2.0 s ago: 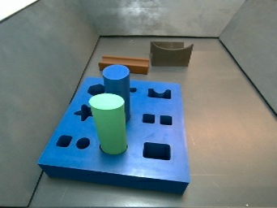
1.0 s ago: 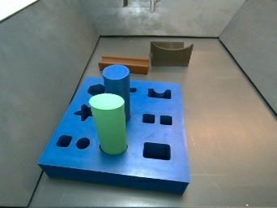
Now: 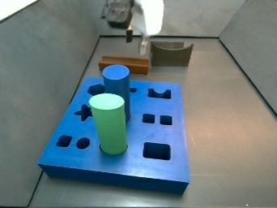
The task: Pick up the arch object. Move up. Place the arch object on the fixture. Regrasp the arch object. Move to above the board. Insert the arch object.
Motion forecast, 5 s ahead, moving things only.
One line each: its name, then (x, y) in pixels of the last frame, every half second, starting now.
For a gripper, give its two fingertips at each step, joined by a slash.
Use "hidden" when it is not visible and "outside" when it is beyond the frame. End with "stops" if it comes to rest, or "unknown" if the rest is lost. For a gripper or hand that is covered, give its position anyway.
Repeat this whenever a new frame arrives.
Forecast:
brown arch block: (124, 65) (124, 65) (124, 65) (123, 68) (123, 68) (123, 67) (124, 66) (124, 56) (124, 46) (124, 37) (123, 25)
gripper: (143, 54)/(131, 44) (148, 64)/(138, 53) (145, 75)/(141, 62) (141, 74)/(139, 68) (141, 75)/(139, 69) (142, 75)/(140, 69) (142, 70)/(140, 64) (143, 60)/(141, 54) (145, 51)/(142, 45) (145, 41)/(143, 35) (145, 29)/(143, 24)

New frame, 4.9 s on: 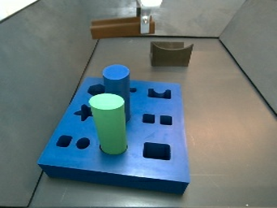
brown arch block: (123, 27) (122, 14) (135, 14) (148, 13) (161, 10) (175, 7) (175, 14) (175, 20) (175, 26) (174, 40) (172, 43)
gripper: (145, 32)/(143, 26) (145, 18)/(142, 14) (157, 15)/(150, 11) (171, 15)/(160, 13) (181, 14)/(167, 13) (182, 6)/(168, 7) (180, 3)/(168, 3) (179, 11)/(166, 11) (176, 38)/(165, 38) (176, 51)/(165, 51) (183, 49)/(159, 48)

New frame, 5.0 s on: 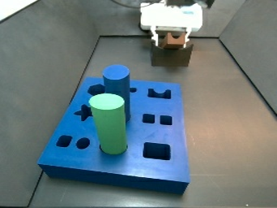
gripper: (183, 49)/(159, 48) (188, 31)/(162, 30) (193, 15)/(165, 13) outside outside outside outside outside outside stops

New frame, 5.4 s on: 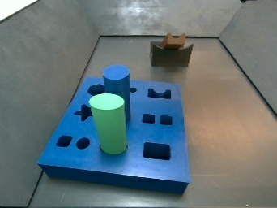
brown arch block: (172, 43) (172, 43) (172, 43) (172, 43) (172, 43) (172, 42) (171, 38) (171, 24) (173, 3) hidden hidden
gripper: outside outside outside outside (193, 11)/(162, 10) (189, 33)/(161, 32) (180, 42)/(168, 42) (181, 23)/(169, 23) (184, 1)/(171, 1) outside outside

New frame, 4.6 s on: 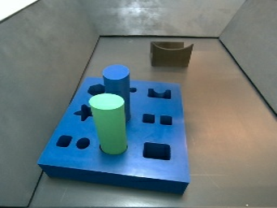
brown arch block: hidden hidden hidden hidden hidden (134, 6) (145, 15) (158, 30) (167, 45) (163, 57) (166, 58)
gripper: outside outside outside outside outside outside outside (175, 13)/(151, 11) (184, 30)/(162, 28) (177, 45)/(157, 43) (179, 47)/(159, 45)

